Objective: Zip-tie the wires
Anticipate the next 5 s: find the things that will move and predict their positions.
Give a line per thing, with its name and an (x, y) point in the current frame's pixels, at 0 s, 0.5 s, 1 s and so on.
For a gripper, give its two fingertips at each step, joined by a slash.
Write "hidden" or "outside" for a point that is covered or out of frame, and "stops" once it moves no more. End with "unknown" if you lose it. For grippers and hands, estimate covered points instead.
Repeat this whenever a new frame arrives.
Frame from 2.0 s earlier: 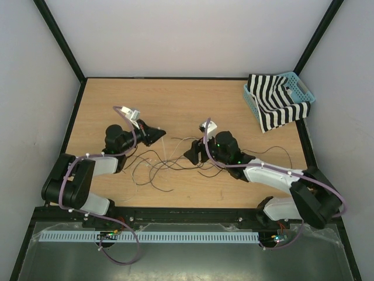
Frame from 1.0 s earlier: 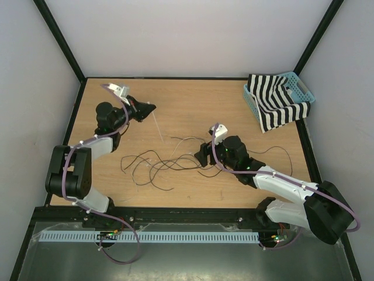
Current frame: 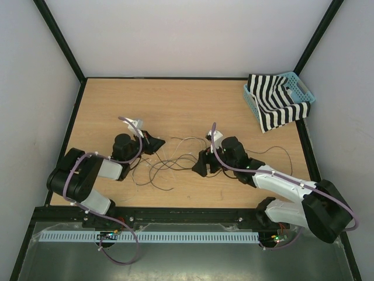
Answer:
robot's right gripper: (192, 169)/(203, 161) (178, 190)/(185, 182) (169, 191)/(175, 186) (166, 191)/(171, 186) (170, 190)/(173, 186) (172, 189)/(172, 189) (157, 180)/(157, 180) (149, 175)/(149, 174) (153, 182)/(158, 175) (175, 166)/(186, 150) (181, 173)/(187, 155)

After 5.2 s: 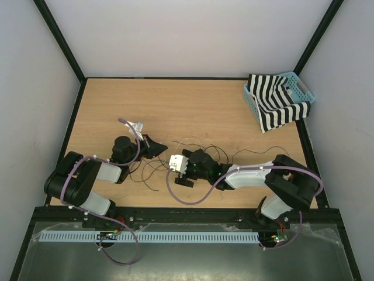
robot's left gripper: (167, 147)/(167, 147) (167, 148)/(167, 148) (167, 150)/(167, 150) (167, 150)/(168, 150) (168, 150)/(168, 150) (170, 150)/(170, 149) (170, 153)/(171, 153) (171, 153)/(171, 153) stops
robot's right gripper: (180, 178)/(184, 159) (172, 170)/(176, 152) (167, 162)/(173, 145) (170, 166)/(175, 148) (177, 168)/(183, 150) (182, 174)/(183, 156) (173, 172)/(174, 155) (168, 166)/(169, 149) (174, 175)/(174, 157) (173, 171)/(172, 155) (170, 168)/(167, 153)

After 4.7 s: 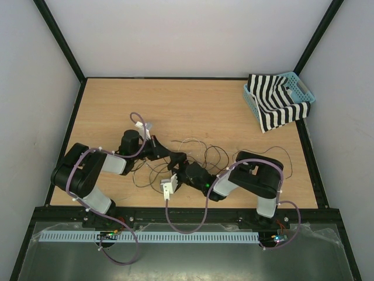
robot's right gripper: (171, 169)/(169, 154) (170, 168)/(167, 153) (168, 171)/(166, 157) (168, 174)/(167, 160) (166, 177)/(165, 164) (164, 179)/(162, 167) (164, 181)/(163, 174) (162, 183)/(161, 178) (161, 182)/(161, 182) (162, 179)/(162, 179) (166, 175)/(166, 175)

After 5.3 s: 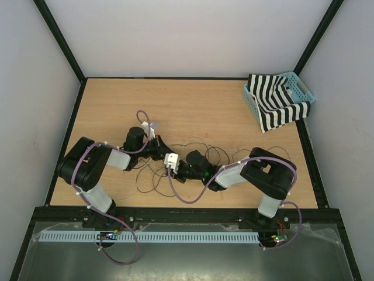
white zip tie: (172, 162) (172, 161) (171, 159) (171, 158) (170, 160) (171, 162) (174, 165) (176, 169) (176, 171) (176, 170) (177, 167)
bundle of thin wires: (177, 166) (177, 166) (177, 166) (178, 166) (178, 167) (179, 167) (181, 168) (183, 169) stops
robot's right gripper: (166, 173)/(166, 173) (170, 172)/(170, 172) (172, 169)/(172, 169) (173, 169)/(173, 169) (172, 170)/(172, 170) (173, 174)/(173, 174) (177, 175)/(177, 175) (177, 180)/(177, 180) (178, 182)/(178, 182) (178, 181)/(178, 181) (179, 178)/(179, 178)

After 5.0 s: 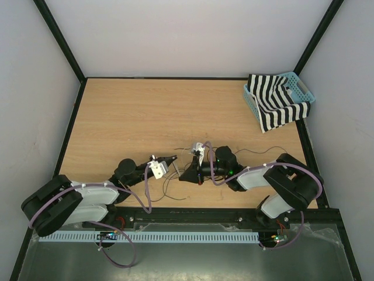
robot's right gripper: (179, 178)/(179, 178) (180, 177)/(180, 177) (179, 177)/(179, 177) (179, 177)/(179, 177) (180, 177)/(180, 177) (179, 176)/(179, 176) (180, 175)/(180, 175) (180, 175)/(180, 175) (179, 174)/(179, 174) (177, 171)/(177, 171) (178, 167)/(178, 167)

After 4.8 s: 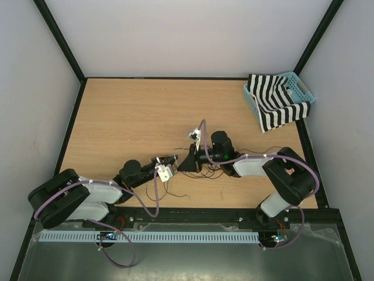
robot's right gripper: (177, 168)/(177, 168) (177, 163)/(177, 163) (177, 166)/(177, 166) (180, 168)/(181, 167) (180, 164)/(182, 160) (175, 155)/(177, 152) (175, 156)/(176, 155) (175, 156)/(175, 156) (171, 147)/(171, 147) (167, 130)/(167, 130) (178, 153)/(181, 150)

